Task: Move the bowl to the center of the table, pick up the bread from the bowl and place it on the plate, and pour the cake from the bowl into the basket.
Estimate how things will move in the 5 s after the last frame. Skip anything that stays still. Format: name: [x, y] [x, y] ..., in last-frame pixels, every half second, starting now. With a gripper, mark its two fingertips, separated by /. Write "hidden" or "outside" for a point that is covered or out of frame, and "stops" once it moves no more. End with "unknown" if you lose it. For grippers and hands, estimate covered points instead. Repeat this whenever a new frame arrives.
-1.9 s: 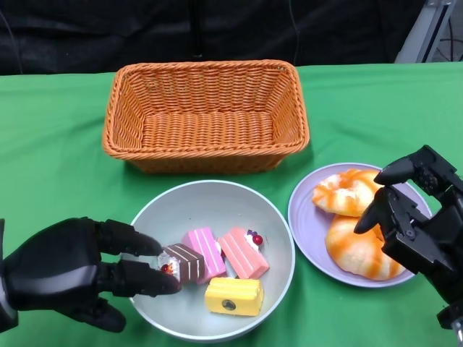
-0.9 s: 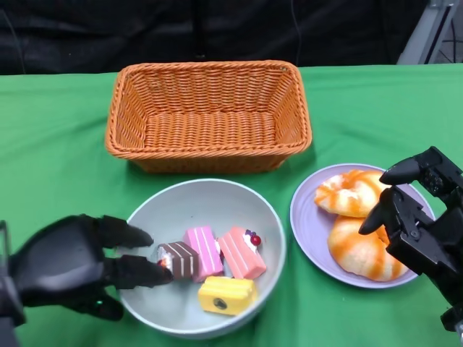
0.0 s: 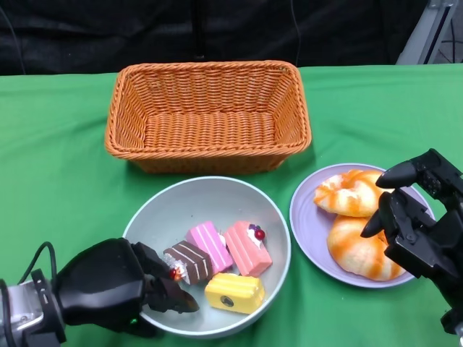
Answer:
pale blue bowl: [205, 257] [206, 254] [201, 249] [185, 230] [183, 197] [183, 122] [196, 87] [225, 62] [236, 55] [240, 49] [244, 43]
yellow cake slice: [234, 293] [236, 288] [231, 283] [214, 266] [213, 235] [219, 152] hidden hidden hidden hidden hidden
brown chocolate cake slice: [187, 262] [189, 265] [184, 261] [167, 242] [163, 212] [171, 148] [185, 104] [208, 74] hidden hidden [239, 128]
bright pink cake slice: [210, 247] [206, 247] [201, 243] [183, 228] [183, 198] [191, 130] [198, 96] hidden hidden hidden [236, 116]
salmon cake slice with berries: [248, 248] [245, 244] [240, 240] [225, 224] [226, 193] [229, 111] [227, 77] [244, 55] hidden hidden [269, 130]
left gripper: [155, 333]/[196, 308] [162, 330]/[177, 316] [156, 324]/[169, 309] [135, 302]/[151, 284] [128, 271]/[145, 252] [148, 210]/[152, 176] [177, 162]/[178, 119] [211, 124]/[204, 72] [225, 93]/[206, 49] [212, 62]/[206, 55] [199, 32]/[205, 62]
right gripper: [362, 235]/[378, 184] [362, 236]/[375, 186] [361, 236]/[375, 186] [361, 235]/[373, 185] [359, 238]/[368, 187] [339, 259]/[337, 211] [324, 273]/[316, 234] [316, 285]/[304, 249] [311, 296]/[298, 259] [309, 302]/[296, 265] [308, 307]/[294, 271]

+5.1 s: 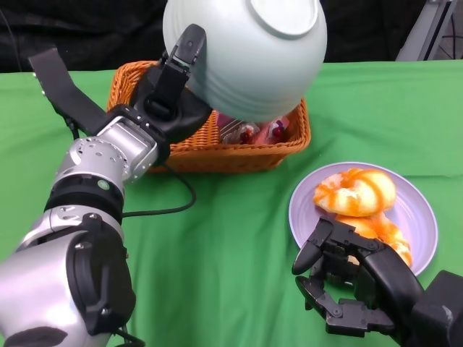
pale blue bowl: [245, 42] [241, 18] [236, 17] [220, 86] [197, 117] [170, 170] [158, 244] [158, 248] [161, 239] [167, 242] [163, 243]
left gripper: [198, 27]/[205, 63] [196, 9]/[201, 40] [188, 22]/[192, 28] [181, 134]/[178, 96] [160, 200]/[163, 167] [127, 253]/[138, 232] [103, 313]/[120, 299] [102, 314]/[117, 305] [111, 307]/[128, 294] [109, 329]/[169, 278] [90, 317]/[170, 211]
right gripper: [307, 308]/[294, 272] [307, 311]/[293, 276] [306, 307]/[292, 273] [307, 296]/[296, 263] [307, 288]/[299, 254] [307, 284]/[300, 249] [310, 280]/[302, 245] [325, 272]/[322, 233] [326, 273]/[322, 233] [326, 275]/[318, 237] [325, 275]/[318, 238]

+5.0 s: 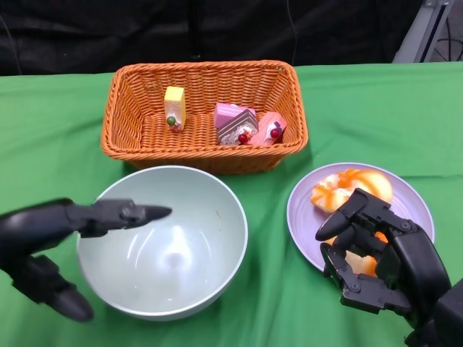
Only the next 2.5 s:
left gripper: [90, 317]/[170, 211] [96, 297]/[148, 245] [103, 278]/[127, 279] [103, 271]/[116, 294] [107, 278]/[118, 300] [109, 282]/[119, 304]
right gripper: [325, 275]/[318, 238] [328, 303]/[321, 269] [332, 331]/[324, 301] [334, 344]/[327, 314] [335, 342]/[327, 311] [336, 340]/[326, 309]

